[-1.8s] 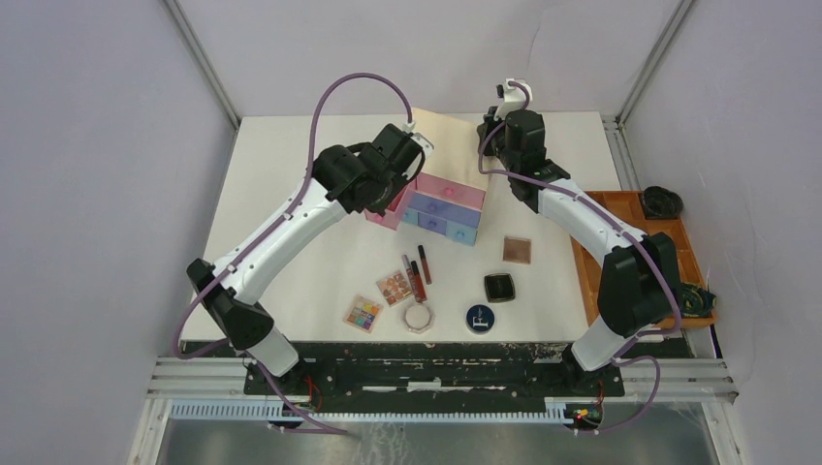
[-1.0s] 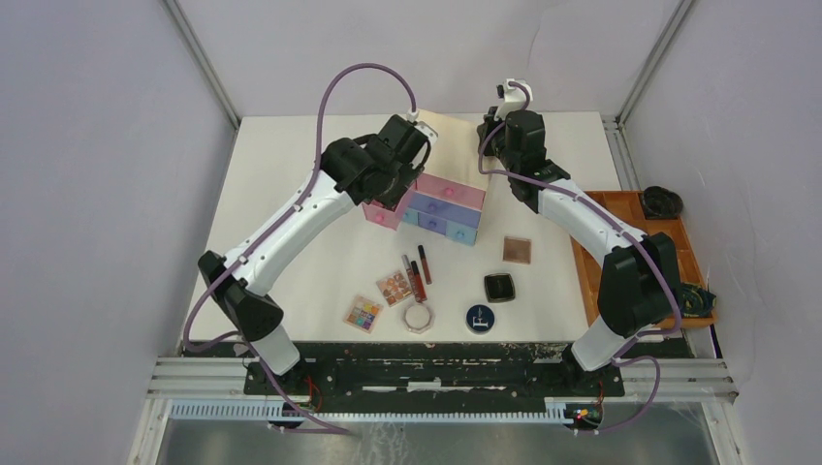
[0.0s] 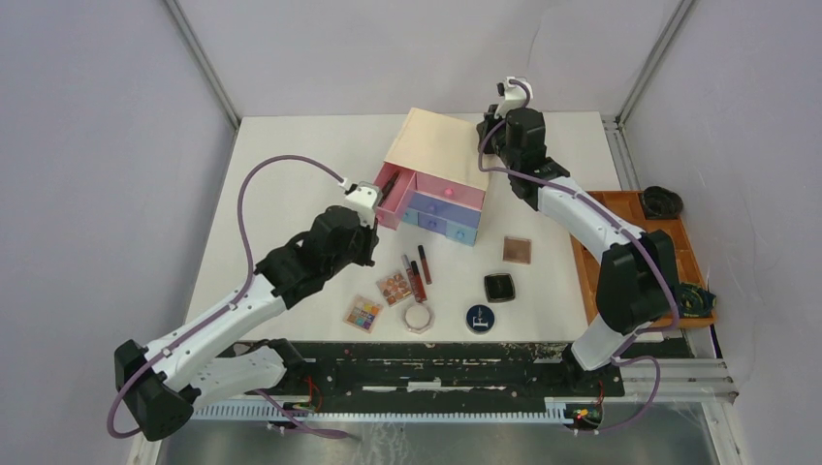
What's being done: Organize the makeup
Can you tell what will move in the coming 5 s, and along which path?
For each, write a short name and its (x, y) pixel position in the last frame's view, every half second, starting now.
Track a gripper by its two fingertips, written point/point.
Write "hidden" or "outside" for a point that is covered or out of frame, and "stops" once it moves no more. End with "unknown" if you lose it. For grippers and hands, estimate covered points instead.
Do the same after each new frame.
small pink drawer: (392, 198) (392, 198) (393, 196) (398, 189) (401, 180) hidden hidden (401, 173) stops
robot's left gripper: (377, 238)/(377, 238) (377, 225)/(377, 225) (383, 216)/(383, 216) (390, 210)/(390, 210) (400, 190)/(400, 190) (404, 179)/(404, 179) (405, 172)/(407, 172) (396, 179)/(410, 183) (440, 222)/(454, 229) (441, 202)/(457, 208) (438, 196)/(455, 201)
robot's right gripper: (481, 126)/(481, 126) (480, 126)/(480, 126) (475, 125)/(475, 125) (467, 125)/(467, 125) stops

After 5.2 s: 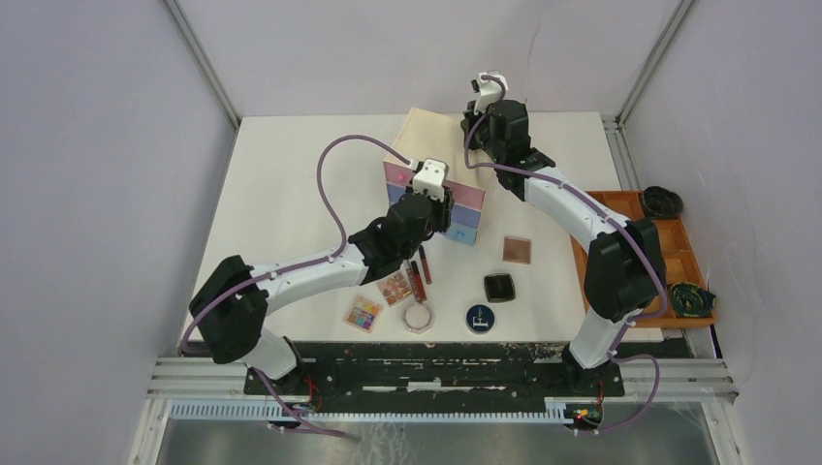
wide pink drawer: (450, 189) (450, 189) (450, 189) (450, 189) (449, 190) (445, 194) (437, 198) (429, 203) stops
robot's left gripper: (439, 195)/(453, 200) (447, 195)/(447, 195) (445, 188)/(456, 192) (446, 188)/(460, 193) (451, 191)/(451, 191) (441, 199)/(441, 199) (429, 210)/(429, 210) (415, 220)/(415, 220) (406, 222)/(415, 226) (379, 222)/(413, 240) (377, 234)/(409, 253)

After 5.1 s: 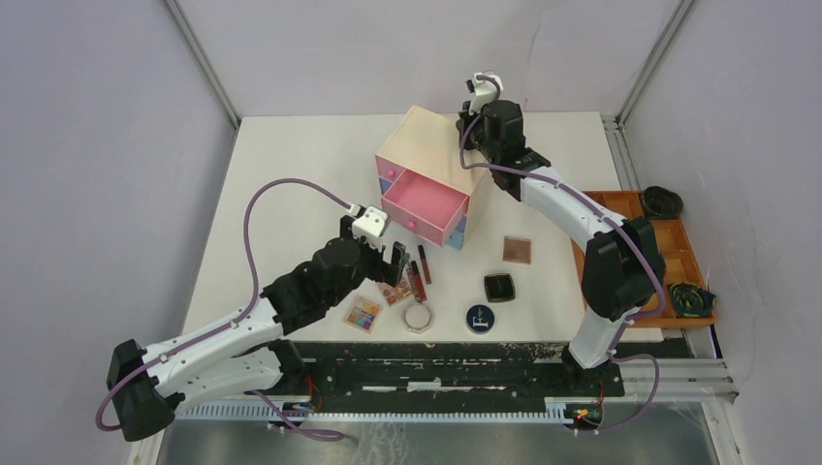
robot's left gripper: (375, 237)/(407, 254) (369, 269)/(400, 279) (362, 288)/(392, 294) (351, 298)/(381, 301) (347, 302)/(378, 304) (349, 307)/(379, 310) (351, 313)/(379, 316) (345, 311)/(374, 314) (348, 258)/(380, 261) (368, 195)/(403, 204) (394, 158)/(427, 169)

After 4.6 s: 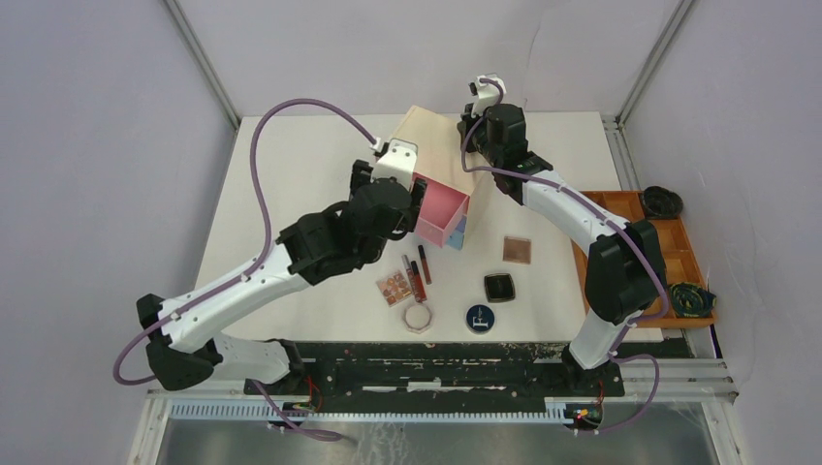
robot's left gripper: (375, 186)/(410, 196) (399, 159)/(431, 170) (413, 178)/(442, 191) (413, 184)/(442, 197) (405, 174)/(441, 188) (382, 174)/(420, 187) (352, 243)/(386, 250) (364, 274)/(396, 281) (373, 276)/(404, 288) (387, 274)/(417, 289) (380, 276)/(410, 291)

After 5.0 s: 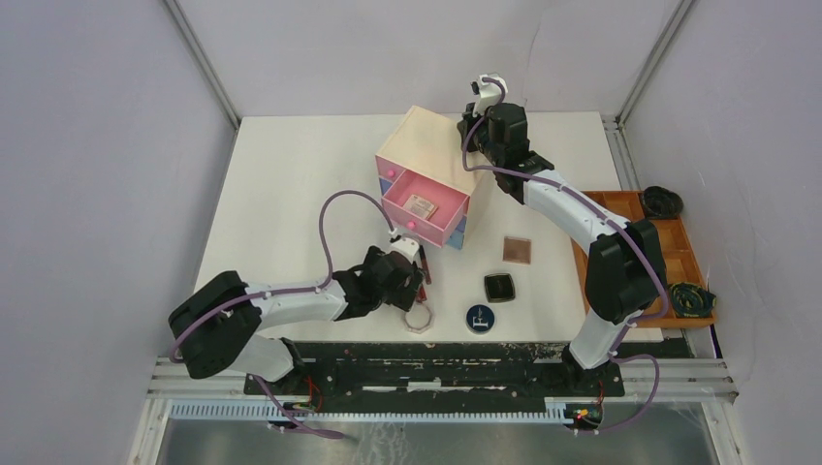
orange-toned eyeshadow palette: hidden hidden hidden (366, 288) (362, 236) (389, 195) (410, 186) (417, 191) (425, 195) (428, 202) (431, 210)
robot's left gripper: (380, 276)/(409, 291) (383, 278)/(411, 290) (376, 282)/(404, 289) (352, 290)/(381, 294) (351, 236)/(384, 239) (375, 188)/(409, 195) (399, 166)/(433, 174) (410, 178)/(441, 189) (410, 195)/(439, 206) (404, 190)/(439, 206) (346, 179)/(388, 191)

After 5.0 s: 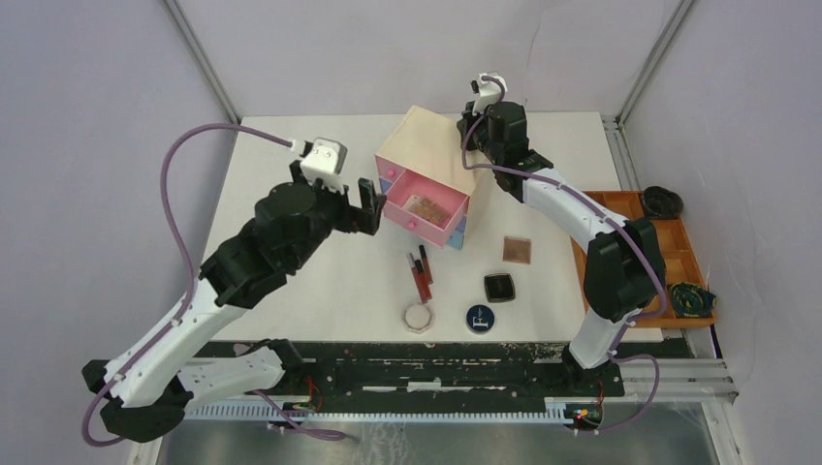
robot's left gripper: (347, 184)/(388, 197) (391, 258)/(425, 279) (404, 287)/(436, 310) (398, 309)/(430, 327) (406, 308)/(437, 326) (404, 309)/(436, 327) (409, 312)/(437, 333) (437, 296)/(467, 321) (465, 282)/(494, 306) (511, 247)/(541, 269) (503, 247)/(532, 267)
robot's right gripper: (461, 126)/(461, 126) (461, 126)/(461, 126) (460, 127)/(460, 127) (460, 126)/(460, 126) (460, 126)/(460, 126) (460, 126)/(460, 126) (460, 126)/(460, 126) (461, 125)/(461, 125) (478, 127)/(478, 127) (504, 130)/(504, 130) (510, 130)/(510, 130)

